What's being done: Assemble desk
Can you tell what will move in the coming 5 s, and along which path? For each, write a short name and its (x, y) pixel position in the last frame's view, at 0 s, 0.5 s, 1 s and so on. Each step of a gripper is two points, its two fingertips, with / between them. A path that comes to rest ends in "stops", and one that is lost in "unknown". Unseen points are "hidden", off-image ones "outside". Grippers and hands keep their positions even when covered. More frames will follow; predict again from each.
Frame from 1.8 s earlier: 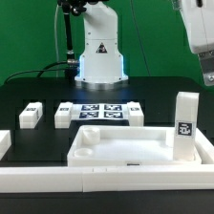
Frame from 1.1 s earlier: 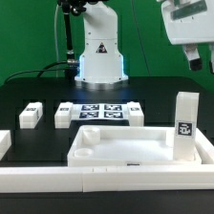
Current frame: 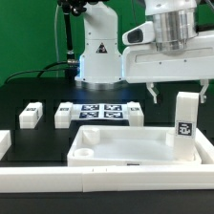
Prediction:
white desk leg: (135, 114) (135, 114) (135, 114) (135, 114) (135, 114) (136, 114) (136, 114) (133, 109) (124, 96) (116, 84) (106, 79)
gripper: (164, 103)/(198, 101) (144, 113)/(176, 111) (128, 112)/(158, 111) (129, 113)/(158, 113) (123, 118)/(152, 118) (124, 119)/(152, 119) (131, 119)/(144, 119) (131, 119)/(144, 119) (112, 90)/(125, 90) (103, 90)/(116, 89) (85, 62)/(102, 59)

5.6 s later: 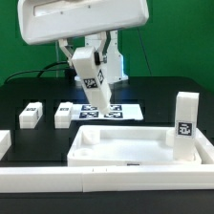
white desk leg: (93, 80) (94, 90) (87, 97) (83, 105) (82, 114) (82, 120) stops
gripper: (77, 68)/(94, 66) (83, 69)/(101, 68) (73, 77)/(92, 77) (71, 85)/(89, 85) (74, 95)/(92, 95) (72, 103)/(90, 104) (72, 103)/(90, 104) (62, 102)/(101, 105) (62, 103)/(101, 105) (64, 102)/(103, 102) (63, 102)/(102, 101)

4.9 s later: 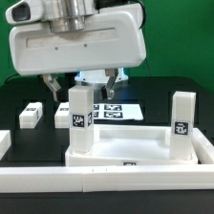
white desk leg: (81, 121) (85, 122) (89, 123) (91, 124) (93, 125) (93, 125) (93, 126) (92, 127) stops
white desk top: (132, 147) (137, 147) (139, 147) (140, 148) (141, 149) stops
white desk leg: (182, 126) (190, 125) (191, 125) (193, 125) (195, 126) (196, 126) (196, 126) stops
gripper: (64, 100)/(103, 98) (71, 102)/(94, 102) (79, 103)/(90, 105) (86, 104)/(85, 108) (83, 103)/(102, 108) (76, 106)/(110, 107) (86, 111)/(111, 110) (89, 109)/(103, 111) (98, 111)/(98, 116) (95, 110)/(102, 117) (85, 111)/(112, 115)

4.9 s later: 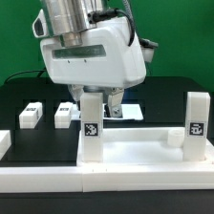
gripper: (86, 111)/(111, 115) (69, 114)/(111, 112) (80, 113)/(99, 114) (83, 112)/(92, 116) (93, 112)/(91, 117) (91, 110)/(106, 118) (82, 113)/(115, 116) (74, 115)/(113, 114) (82, 114)/(99, 115) (91, 112)/(94, 117) (95, 111)/(90, 117)

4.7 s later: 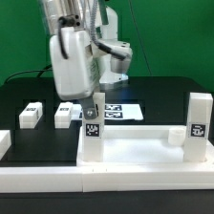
gripper: (94, 111)/(93, 117) (95, 111)/(89, 116) (98, 108)/(86, 119) (115, 83)/(105, 91) (117, 84)/(108, 92) (145, 85)/(144, 96) (145, 87)/(146, 98) (136, 109)/(140, 120) (139, 127)/(144, 139) (139, 133)/(143, 141) (141, 137)/(141, 138)

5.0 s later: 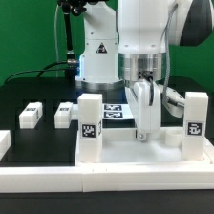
white desk leg: (90, 129) (90, 129) (92, 129) (116, 128) (140, 127) (162, 125) (177, 120) (187, 114) (180, 108) (174, 104) (157, 102)
white desk top: (140, 149) (140, 149) (138, 147) (135, 145) (133, 142) (132, 140) (136, 139) (137, 137) (127, 136) (123, 139) (118, 138)
white desk leg: (195, 127) (195, 127) (194, 124) (183, 116) (172, 108) (160, 101) (147, 99) (132, 98) (109, 96) (84, 99) (76, 101)
gripper: (141, 137)/(141, 138) (141, 137)/(141, 138) (137, 135)/(137, 136) (105, 129)/(107, 130) (103, 129)/(105, 130) (93, 137)/(95, 137) (92, 136)/(95, 136) (94, 140)/(97, 140) (89, 140)/(91, 139) (109, 148)/(110, 148) (106, 149)/(106, 148)

